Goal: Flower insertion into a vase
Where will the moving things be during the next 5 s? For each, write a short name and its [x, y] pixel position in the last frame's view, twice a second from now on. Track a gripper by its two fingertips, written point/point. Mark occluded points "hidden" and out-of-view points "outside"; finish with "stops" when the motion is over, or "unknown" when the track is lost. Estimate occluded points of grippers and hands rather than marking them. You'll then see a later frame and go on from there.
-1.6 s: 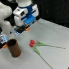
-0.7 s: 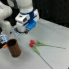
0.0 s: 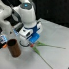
red tulip with green stem: [40, 55] [40, 55] [40, 55] [40, 55] [40, 55] [40, 55] [39, 56] [38, 57] [38, 55] [37, 48] [37, 40]
gripper: [30, 44]/[37, 38] [32, 47]/[38, 41] [33, 50]/[39, 44] [35, 55]/[41, 48] [38, 59]/[44, 52] [38, 59]/[44, 53] [39, 61]/[43, 56] [40, 60]/[40, 59] [40, 57]/[40, 57] [40, 49]/[40, 49] [39, 42]/[39, 42]

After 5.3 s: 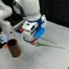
red tulip with green stem: [36, 36] [26, 33] [17, 29] [7, 26] hidden hidden hidden [0, 30] [1, 30] [1, 30] [2, 30]
gripper: [38, 37]/[38, 37] [35, 33]/[36, 32] [25, 28]/[26, 28] [10, 28]/[10, 28] [0, 28]/[1, 28] outside outside outside outside outside [1, 27]/[1, 27]

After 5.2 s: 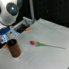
red tulip with green stem: [2, 30] [4, 32] [5, 33] [7, 35] [7, 35] [6, 36] [5, 36] stops
gripper: [1, 29]/[2, 28] [2, 30]/[2, 29] [5, 34]/[5, 34] [10, 40]/[10, 39] [10, 40]/[11, 39] [7, 42]/[13, 37] [11, 42]/[19, 36] [20, 39]/[26, 32] [36, 35]/[41, 29] [47, 35]/[52, 29] [49, 39]/[53, 32]

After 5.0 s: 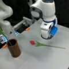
red tulip with green stem: [46, 45] [46, 45] [46, 45] [46, 45] [46, 45] [46, 45] [46, 45] [47, 45] [47, 44] [47, 40] [46, 32]
gripper: [49, 38]/[53, 32] [48, 41]/[52, 35] [46, 43]/[50, 38] [46, 45]/[50, 39] [47, 48]/[51, 42] [47, 48]/[51, 42] [47, 47]/[50, 44] [49, 46]/[49, 45] [49, 46]/[49, 45] [49, 40]/[49, 40] [47, 34]/[48, 34]

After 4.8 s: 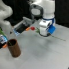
red tulip with green stem: [5, 36] [5, 36] [5, 36] [5, 36] [5, 36] [5, 36] [5, 37] [4, 38] [5, 37] stops
red tulip with green stem: [47, 34] [43, 28] [31, 23] [21, 20] [13, 20] [7, 20] [4, 24] [1, 27] [1, 26] [1, 25] [2, 27]
gripper: [48, 35]/[48, 35] [44, 29]/[45, 29] [34, 22]/[34, 22] [22, 23]/[23, 23] [15, 22]/[15, 22] [9, 22]/[9, 22] [1, 26]/[1, 25] outside [1, 26]/[1, 25] [2, 26]/[3, 26] [1, 27]/[1, 27]

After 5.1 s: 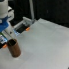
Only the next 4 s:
red tulip with green stem: [2, 27] [3, 28] [4, 30] [5, 33] [6, 35] [7, 36] stops
gripper: [1, 27]/[1, 27] [2, 27]/[2, 26] [3, 29]/[3, 29] [6, 35]/[6, 35] [9, 40]/[9, 39] [9, 40]/[11, 39] [11, 41]/[18, 36] [24, 37]/[32, 31] [36, 35]/[41, 29]

